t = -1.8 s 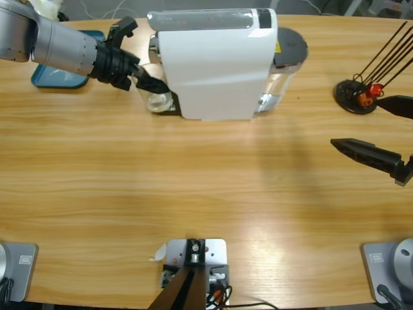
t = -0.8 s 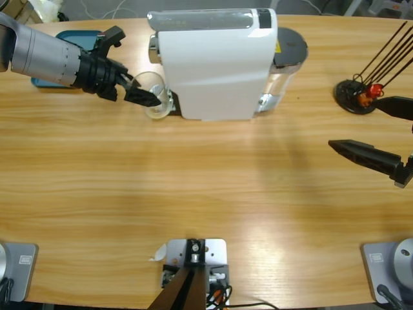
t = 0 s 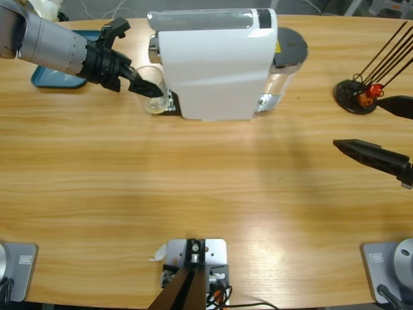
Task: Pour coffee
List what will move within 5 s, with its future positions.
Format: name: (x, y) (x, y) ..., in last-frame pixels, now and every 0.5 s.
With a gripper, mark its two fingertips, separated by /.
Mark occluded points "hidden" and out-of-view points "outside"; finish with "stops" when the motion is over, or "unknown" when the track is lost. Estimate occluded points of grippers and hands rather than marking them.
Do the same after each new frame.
left gripper: (163, 95)/(160, 91) (160, 95)/(157, 92) (125, 92)/(123, 90) (130, 91)/(128, 89) (135, 90)/(133, 87) (122, 100)/(115, 93) (83, 125)/(64, 108) (60, 142)/(33, 118) (67, 139)/(39, 116) stops
right gripper: (333, 141)/(375, 102) (331, 145)/(373, 104) (328, 149)/(370, 107) (329, 150)/(370, 107) (329, 151)/(370, 108) (329, 132)/(364, 95) (328, 83)/(349, 61) (327, 51)/(338, 39) outside (265, 3)/(268, 1) (261, 5)/(264, 3)

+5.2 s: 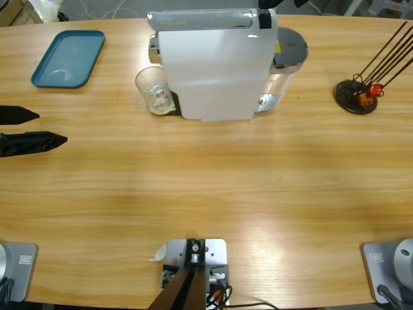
left gripper: (68, 139)/(40, 116) (68, 139)/(40, 116) (68, 139)/(40, 116) (68, 139)/(40, 116) (69, 139)/(41, 115) (70, 139)/(43, 114) (71, 138)/(43, 113) (64, 128)/(36, 99) (71, 126)/(42, 97) (77, 127)/(48, 99) (78, 127)/(49, 100)
right gripper: (259, 7)/(262, 4) (265, 6)/(267, 3) (264, 10)/(267, 6) (263, 13)/(267, 9) (272, 56)/(286, 40) (280, 99)/(305, 71) (288, 140)/(323, 100) (298, 143)/(332, 101) (300, 143)/(334, 102) (299, 143)/(332, 102) (297, 144)/(331, 103)

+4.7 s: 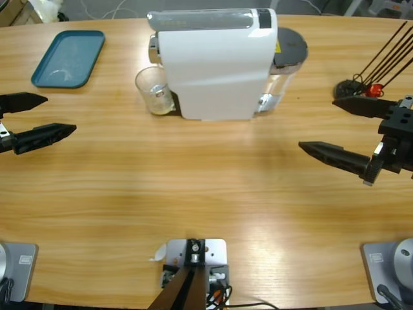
left gripper: (77, 127)/(48, 99) (78, 128)/(50, 100) (79, 128)/(50, 100) (79, 128)/(51, 101) (79, 129)/(52, 101) (79, 129)/(52, 101) (79, 129)/(52, 101) (79, 129)/(52, 101) (79, 129)/(52, 101) (79, 129)/(52, 102) (128, 114)/(105, 85)
right gripper: (298, 143)/(332, 103) (297, 144)/(330, 104) (297, 148)/(330, 107) (296, 150)/(329, 108) (296, 150)/(329, 108) (297, 152)/(329, 111) stops

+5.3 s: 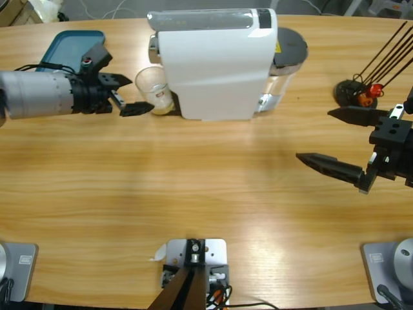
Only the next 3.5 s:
clear glass cup: (155, 90) (155, 90) (156, 91) (66, 61) (40, 53) (50, 59) stops
left gripper: (155, 107)/(133, 82) (170, 103)/(149, 78) (172, 101)/(155, 79) (86, 64)/(58, 53) (56, 50)/(35, 46) (65, 57)/(42, 50) (86, 82)/(61, 66) (108, 107)/(80, 82)

